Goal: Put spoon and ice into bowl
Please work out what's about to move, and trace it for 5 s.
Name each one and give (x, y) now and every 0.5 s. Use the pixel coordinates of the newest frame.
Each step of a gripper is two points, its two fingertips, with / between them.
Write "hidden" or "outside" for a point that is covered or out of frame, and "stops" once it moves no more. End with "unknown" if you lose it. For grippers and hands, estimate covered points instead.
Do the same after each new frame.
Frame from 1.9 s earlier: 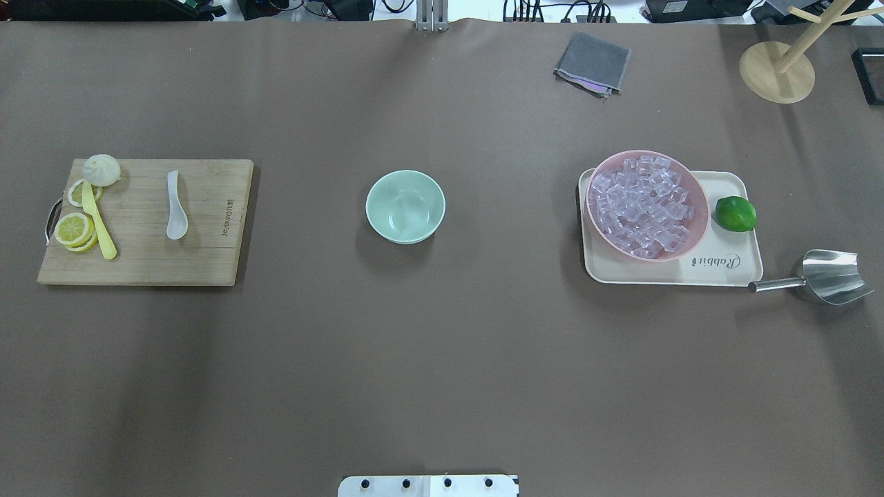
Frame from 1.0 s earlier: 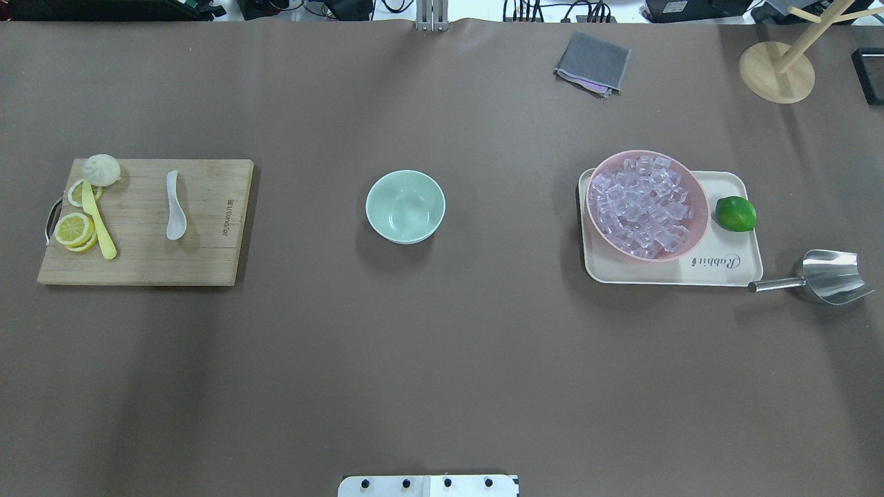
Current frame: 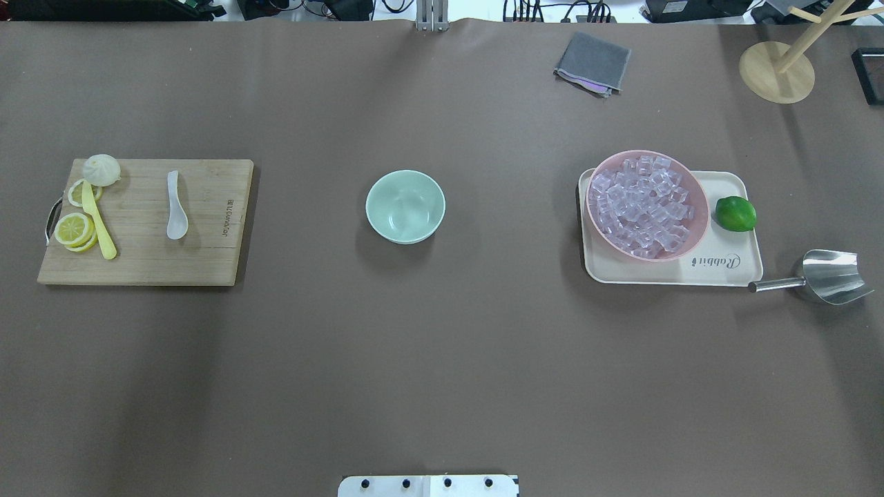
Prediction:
robot's left gripper: outside outside outside outside outside/(7, 140) (57, 159)/(102, 153) (116, 178)/(148, 173) (157, 189)/(180, 186) (162, 192)/(183, 189) (165, 193)/(181, 191) (180, 185)/(188, 184)
robot's right gripper: outside outside outside (786, 155)/(840, 146) (678, 168)/(734, 165) (624, 182)/(681, 178) (614, 186)/(667, 182) stops

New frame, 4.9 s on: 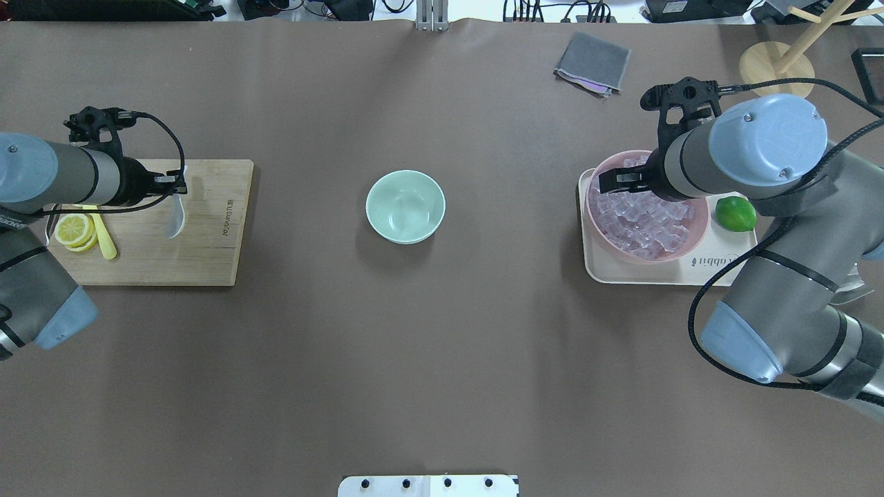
white ceramic spoon: (178, 206) (225, 184) (315, 192) (367, 207) (396, 209) (402, 211) (399, 204) stops
robot's left gripper: (175, 188)/(184, 187) (219, 163)/(227, 160) (303, 172)/(311, 168) (357, 188)/(365, 183) (375, 189)/(382, 184) (380, 195)/(391, 188) (348, 207)/(393, 191) (250, 191)/(308, 188) (154, 158)/(212, 170) (136, 149)/(195, 162) (104, 125)/(163, 143)
robot's right gripper: (614, 186)/(668, 181) (619, 178)/(672, 172) (611, 174)/(662, 166) (611, 176)/(661, 167) (614, 179)/(663, 170) (619, 181)/(670, 173) (627, 183)/(677, 178) (627, 186)/(675, 186) (618, 202)/(668, 216) (618, 220)/(668, 239) (610, 226)/(656, 245)

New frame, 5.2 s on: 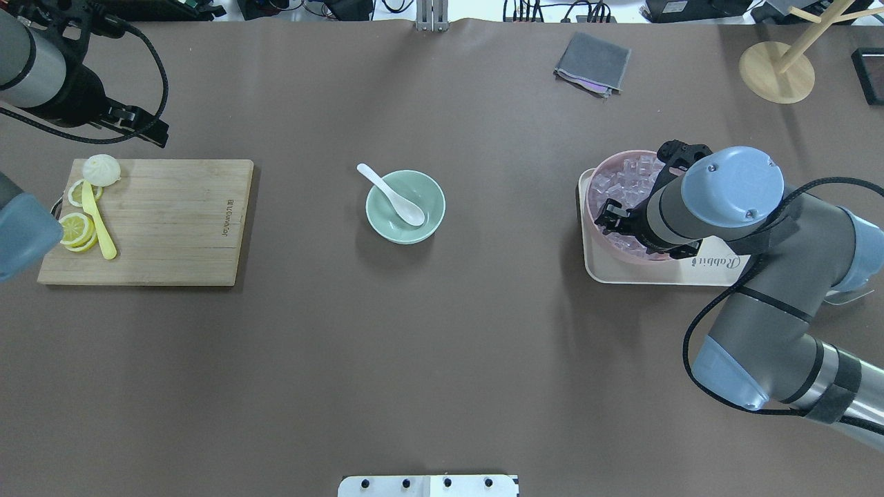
clear ice cube: hidden hidden hidden hidden hidden (576, 197) (536, 195) (464, 190) (398, 186) hidden hidden
robot's left gripper: (104, 122)/(163, 140) (108, 120)/(166, 139) (113, 117)/(171, 136) (113, 116)/(171, 135) (113, 116)/(172, 135) (114, 118)/(172, 136) (58, 92)/(116, 115) outside outside outside outside
robot's right gripper: (610, 229)/(650, 246) (614, 233)/(639, 245) (611, 235)/(636, 249) (603, 242)/(626, 255) (605, 247)/(618, 254) (600, 229)/(614, 236) (565, 193)/(581, 196) (498, 180)/(514, 181) (430, 188)/(446, 187) (403, 200)/(419, 200) (389, 203)/(403, 202)

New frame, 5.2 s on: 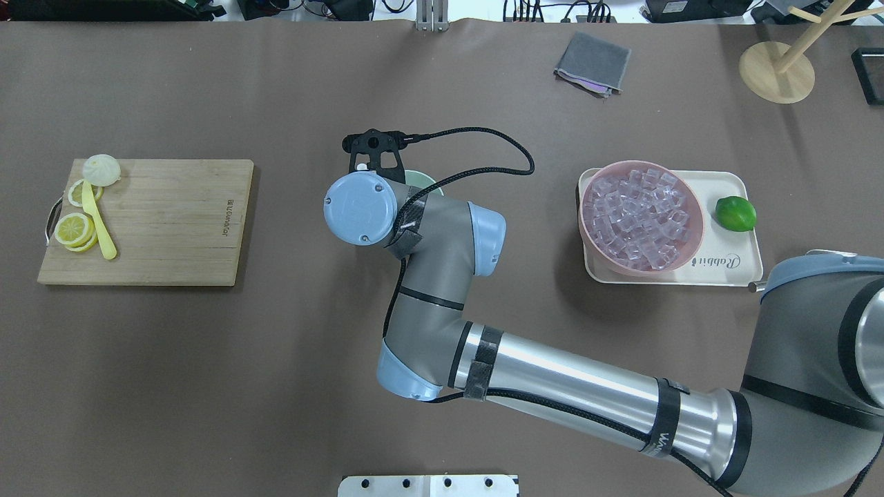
robot's right gripper: (392, 203)/(406, 201) (394, 196)/(409, 195) (383, 168)/(428, 165) (440, 126)/(493, 127) (576, 99)/(635, 94) (733, 117)/(794, 105) outside outside outside outside outside

